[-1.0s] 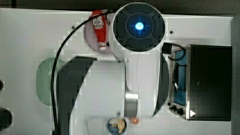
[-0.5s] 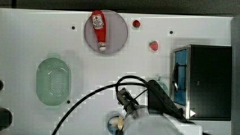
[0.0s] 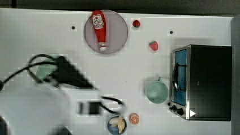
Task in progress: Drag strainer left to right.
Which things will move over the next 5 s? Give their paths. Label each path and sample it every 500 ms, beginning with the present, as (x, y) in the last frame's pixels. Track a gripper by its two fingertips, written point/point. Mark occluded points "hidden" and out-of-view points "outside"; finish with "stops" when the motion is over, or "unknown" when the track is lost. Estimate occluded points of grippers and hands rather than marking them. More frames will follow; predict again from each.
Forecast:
green oval strainer: (54, 81) (54, 81) (54, 81) (54, 81) (54, 81) (61, 81) (73, 81) (86, 80) (102, 80) (118, 80) (127, 81)
gripper: (89, 101)/(68, 80) (49, 103)/(37, 86) (46, 101)/(41, 84) (56, 97)/(56, 81) (64, 93)/(65, 78) (67, 94)/(67, 79) (77, 89)/(79, 74) (94, 89)/(96, 75) (114, 89)/(116, 74) (129, 89)/(130, 74) (137, 88)/(138, 73)

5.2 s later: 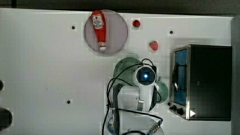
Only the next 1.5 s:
gripper: (139, 89)/(140, 74) (135, 92)/(129, 77) (141, 89)/(130, 69) (152, 104)/(135, 78)

